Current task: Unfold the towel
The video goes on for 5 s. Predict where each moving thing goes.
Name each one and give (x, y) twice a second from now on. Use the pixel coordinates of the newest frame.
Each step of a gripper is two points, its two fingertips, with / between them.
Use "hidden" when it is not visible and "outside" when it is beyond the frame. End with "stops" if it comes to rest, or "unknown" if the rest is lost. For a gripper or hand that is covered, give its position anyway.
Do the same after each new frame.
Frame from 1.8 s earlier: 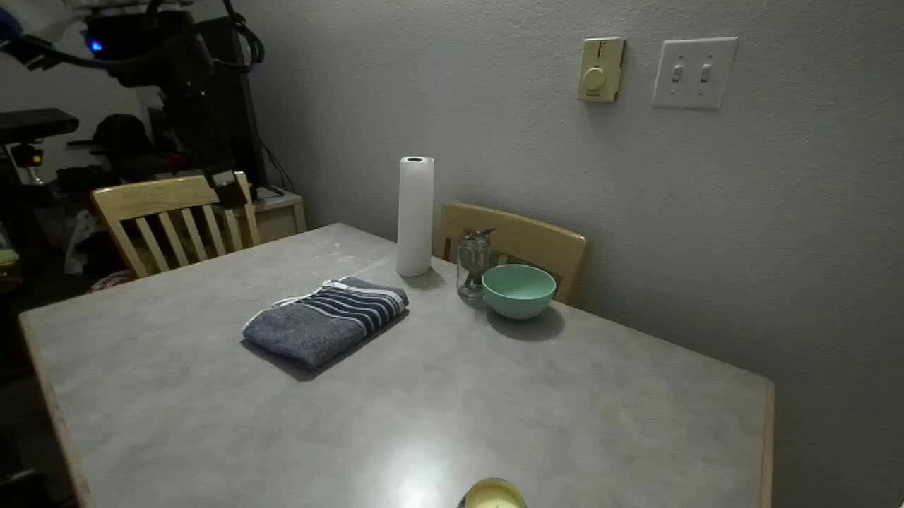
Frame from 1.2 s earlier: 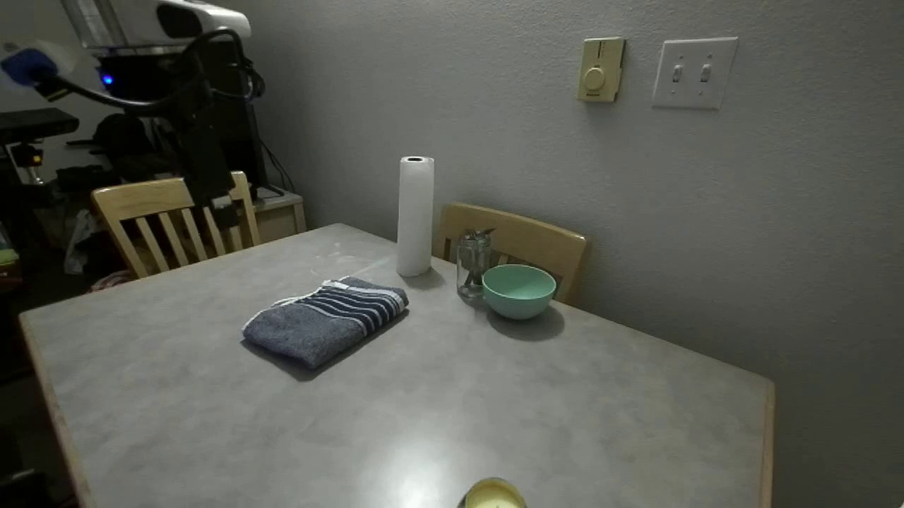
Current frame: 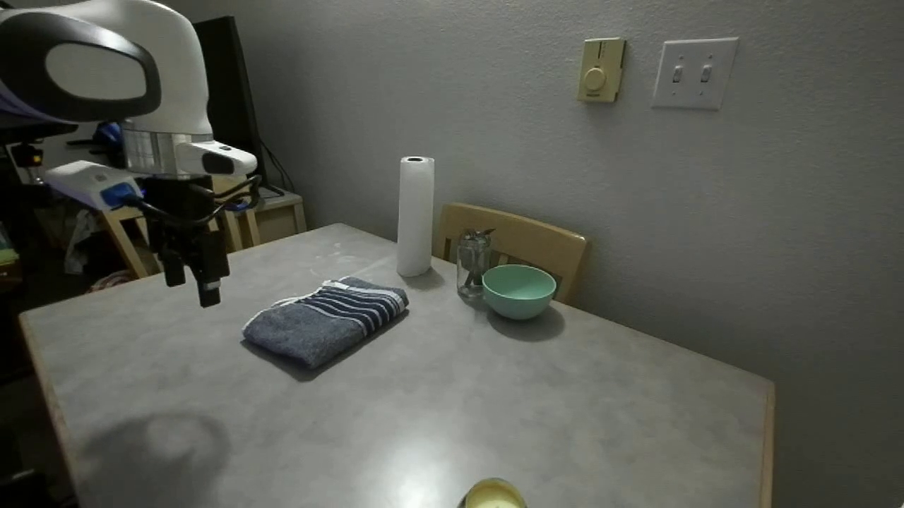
gripper: (212, 301)/(179, 283) (243, 309)/(210, 294) (245, 321)/(212, 308) (246, 319)/(210, 312) (250, 317)/(215, 321) (284, 315)/(260, 322) (298, 308)/(281, 315) (294, 304)/(280, 314) (289, 292)/(279, 308) (286, 289)/(278, 308) (278, 292)/(271, 312)

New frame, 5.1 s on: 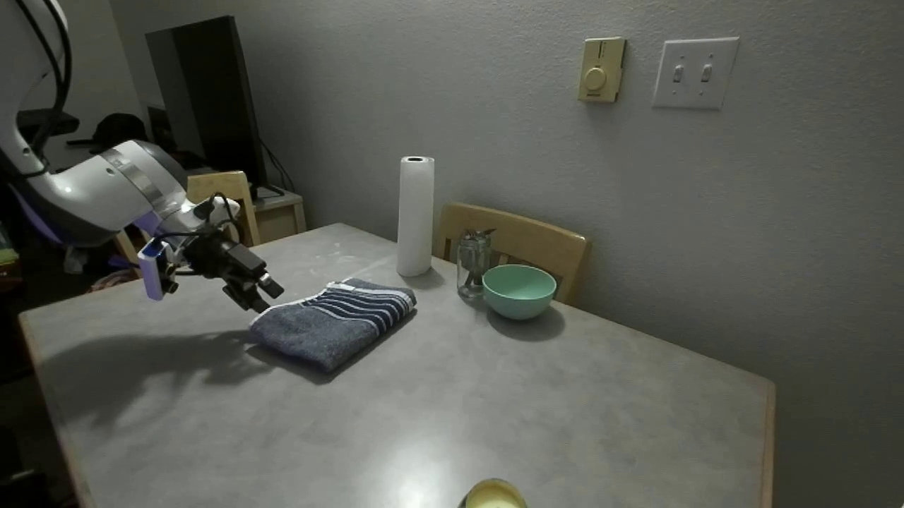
gripper: (279, 293)/(271, 314) (286, 300)/(278, 320) (288, 308)/(282, 321) (262, 325)/(259, 327) (255, 329)/(248, 332) (271, 309)/(256, 324) (285, 307)/(271, 328) (282, 307)/(268, 328) (281, 312)/(266, 330) (285, 321)/(269, 336) (277, 327)/(263, 337)

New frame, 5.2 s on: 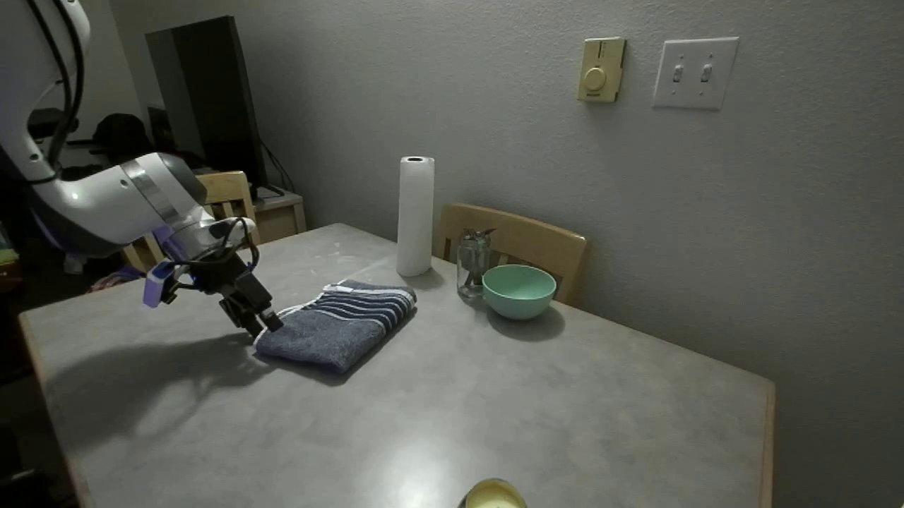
blue striped towel: (338, 325) (338, 325) (338, 325) (342, 325) (343, 325) (334, 323) (312, 319) (289, 314) (276, 313) (273, 315) (269, 317)
gripper: (277, 327)/(262, 337) (279, 325)/(262, 337) (284, 324)/(266, 337) (305, 328)/(287, 340) (303, 336)/(291, 342) (281, 336)/(278, 336) (254, 324)/(252, 323) (236, 322)/(233, 321) (215, 319)/(212, 318) (217, 312)/(212, 310) (202, 318)/(202, 318)

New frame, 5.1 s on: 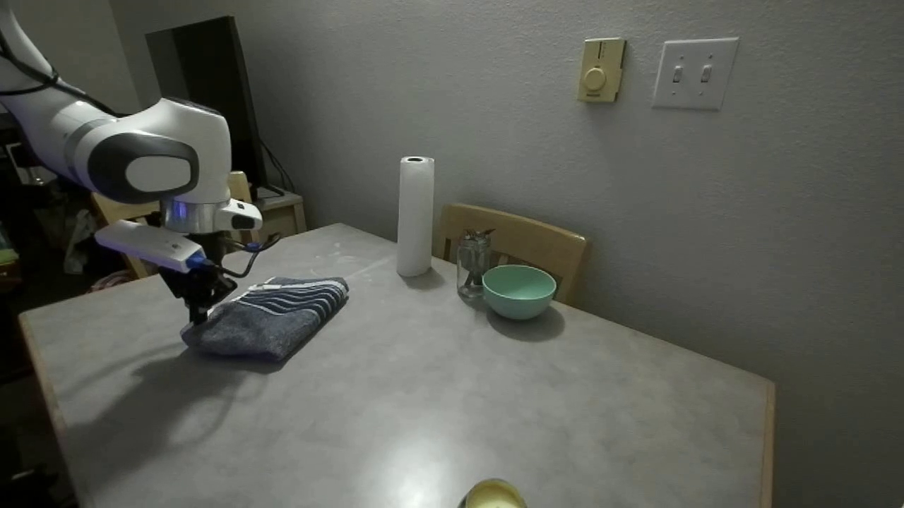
gripper: (201, 319)/(200, 318) (206, 325)/(180, 316) (208, 339)/(165, 333) (212, 340)/(172, 345) (228, 320)/(192, 331) (240, 318)/(208, 331) (241, 321)/(214, 334) (235, 331)/(224, 337) (228, 336)/(226, 337) (205, 323)/(203, 324) (215, 305)/(213, 304)

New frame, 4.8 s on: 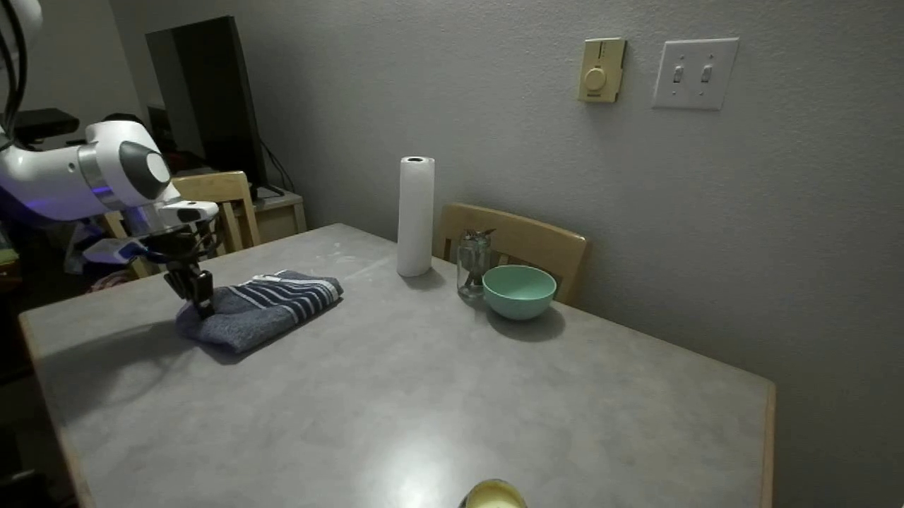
blue striped towel: (260, 309) (267, 296) (261, 292) (264, 292) (282, 295) (289, 296) (294, 298) (304, 311) (315, 323) (323, 333) (323, 333)
gripper: (208, 313)/(206, 313) (225, 286)/(223, 285) (220, 269)/(218, 268) (235, 263)/(233, 262) (274, 262)/(272, 261) (296, 281)/(295, 280) (306, 260)/(305, 258) (326, 287)/(325, 285) (324, 326)/(321, 301) (301, 324)/(287, 289) (293, 349)/(282, 336)

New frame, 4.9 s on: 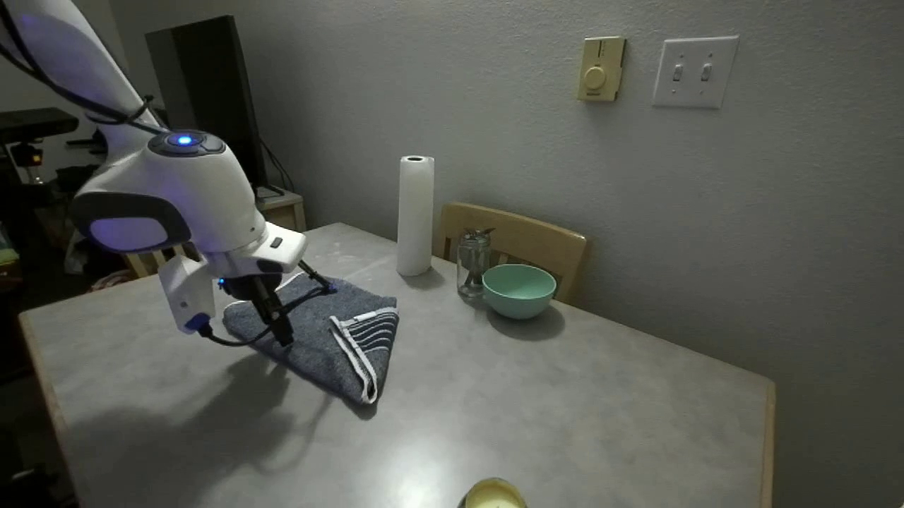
gripper: (288, 341)/(276, 324) (316, 347)/(296, 331) (314, 314)/(288, 299) (327, 306)/(303, 289) (311, 315)/(294, 294) (325, 302)/(322, 274) (337, 317)/(342, 287) (336, 322)/(345, 293) (341, 324)/(348, 303) (345, 318)/(347, 314) (347, 314)/(347, 313)

